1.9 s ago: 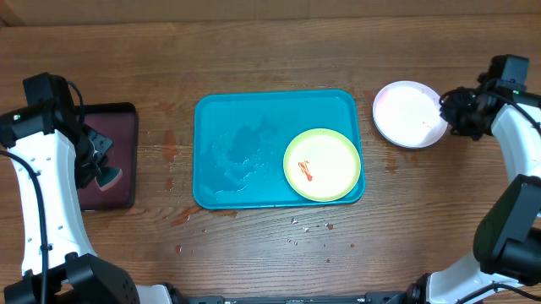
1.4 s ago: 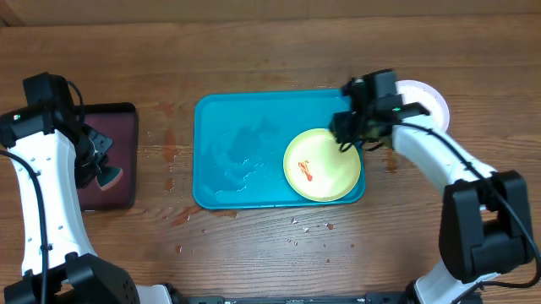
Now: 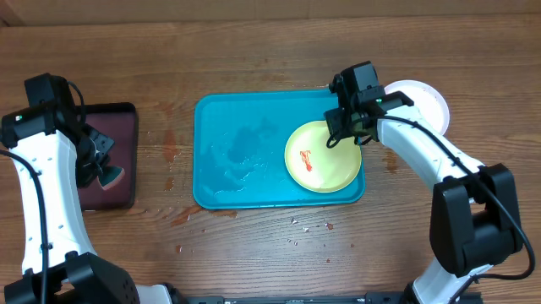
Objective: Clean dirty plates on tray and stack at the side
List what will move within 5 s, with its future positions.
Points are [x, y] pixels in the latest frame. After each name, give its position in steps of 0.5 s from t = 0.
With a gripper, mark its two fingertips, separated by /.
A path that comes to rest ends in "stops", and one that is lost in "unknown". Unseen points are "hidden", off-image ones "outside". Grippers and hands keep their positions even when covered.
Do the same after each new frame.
yellow plate: [323, 157] [322, 158] [317, 160] [300, 156] [272, 153] [260, 156] [259, 158] [258, 159] [259, 160] [255, 156] [242, 145]
green and pink sponge: [107, 173] [107, 173] [109, 171] [141, 157] [207, 146] [251, 153] [251, 162] [245, 156] [251, 152] [204, 155] [138, 149]
robot's left gripper: [99, 169]/[99, 169] [99, 168]/[99, 168] [99, 168]/[100, 168] [134, 148]/[134, 148] [212, 131]/[212, 130] [257, 148]/[258, 148] [255, 158]/[255, 158] [234, 144]/[235, 144] [260, 156]/[260, 156] [199, 150]/[200, 150] [121, 127]/[121, 127]
robot's right gripper: [333, 127]/[353, 121] [336, 143]/[355, 138] [335, 160]/[354, 157] [330, 153]/[333, 153] [295, 156]/[299, 156] [298, 161]/[299, 161] [299, 161]/[299, 161] [297, 162]/[297, 162] [297, 162]/[297, 162] [304, 167]/[304, 167] [286, 145]/[286, 145]

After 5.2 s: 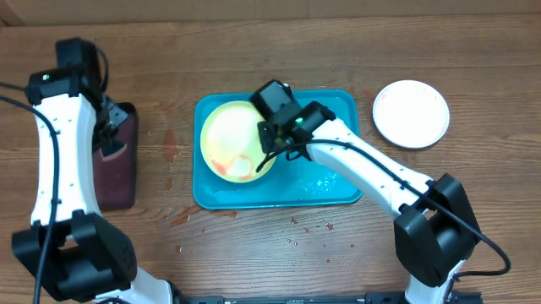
yellow plate: [238, 141] [258, 132] [264, 117] [255, 98] [307, 81] [364, 71] [384, 89] [403, 106] [411, 113] stops
green and pink sponge: [112, 146] [107, 170] stops
robot's left gripper: [103, 142]/[103, 141] [100, 167]/[103, 164] [81, 180]/[107, 147] [91, 169]/[113, 133] stops
robot's right gripper: [280, 132]/[280, 132] [298, 119]/[298, 119] [306, 106]/[306, 106] [284, 92]/[284, 92] [305, 95]/[305, 95] [436, 93]/[436, 93] [436, 119]/[448, 130] [431, 121]/[445, 136] [373, 166]/[409, 180] [368, 171]/[404, 189] [354, 167]/[385, 168]

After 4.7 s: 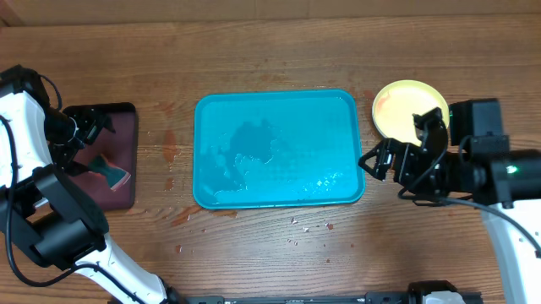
robot's left gripper: [92, 168]/[114, 132] [93, 168]/[115, 132] [93, 168]/[115, 132] [93, 168]/[115, 132] [93, 168]/[115, 132] [93, 168]/[115, 132] [93, 168]/[115, 132] [93, 168]/[115, 132] [84, 165]/[108, 129] [87, 125]/[128, 96] [136, 176]/[182, 166]
robot's right gripper: [360, 164]/[396, 178] [355, 170]/[386, 163] [356, 175]/[388, 161] [376, 169]/[412, 159] [387, 170]/[424, 165] [391, 171]/[435, 169] stops

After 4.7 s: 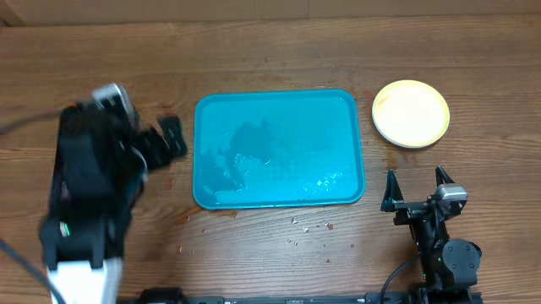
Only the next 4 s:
robot's left gripper: [129, 135]/[175, 119] [140, 181]/[186, 175] [149, 172]/[196, 175] [146, 180]/[191, 177] stops

